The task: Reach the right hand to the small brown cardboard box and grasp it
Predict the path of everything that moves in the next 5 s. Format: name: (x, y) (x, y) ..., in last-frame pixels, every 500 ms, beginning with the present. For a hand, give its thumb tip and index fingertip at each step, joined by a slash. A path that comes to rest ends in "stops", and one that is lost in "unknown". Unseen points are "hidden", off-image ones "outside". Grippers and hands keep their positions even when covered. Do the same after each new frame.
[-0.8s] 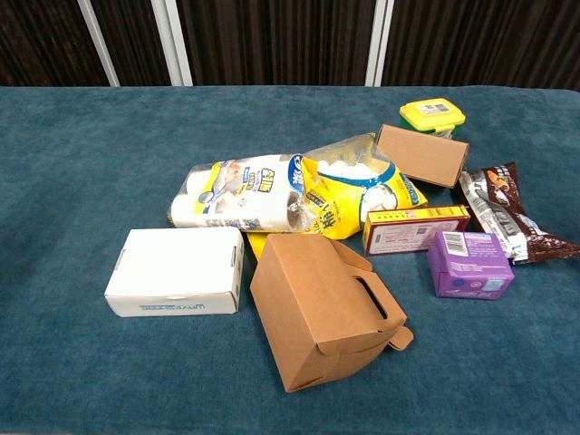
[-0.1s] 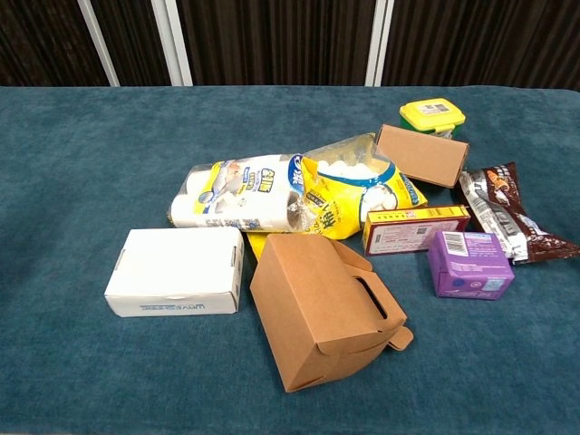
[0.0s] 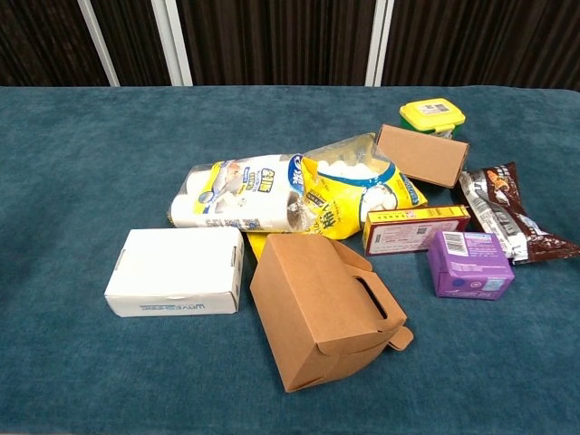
small brown cardboard box: (421, 156) (421, 156) (421, 156) (421, 156) (421, 156) (421, 156) (420, 155) (422, 149) (422, 147) (419, 146) (411, 143)
five-fingered robot hand: outside outside (578, 114)/(531, 27) (533, 137)/(486, 48) (476, 165)/(432, 81) (437, 181)/(401, 104) (429, 181)/(399, 110) (436, 173)/(412, 108) (438, 173)/(412, 112) (437, 173)/(409, 118) (430, 168)/(405, 118)

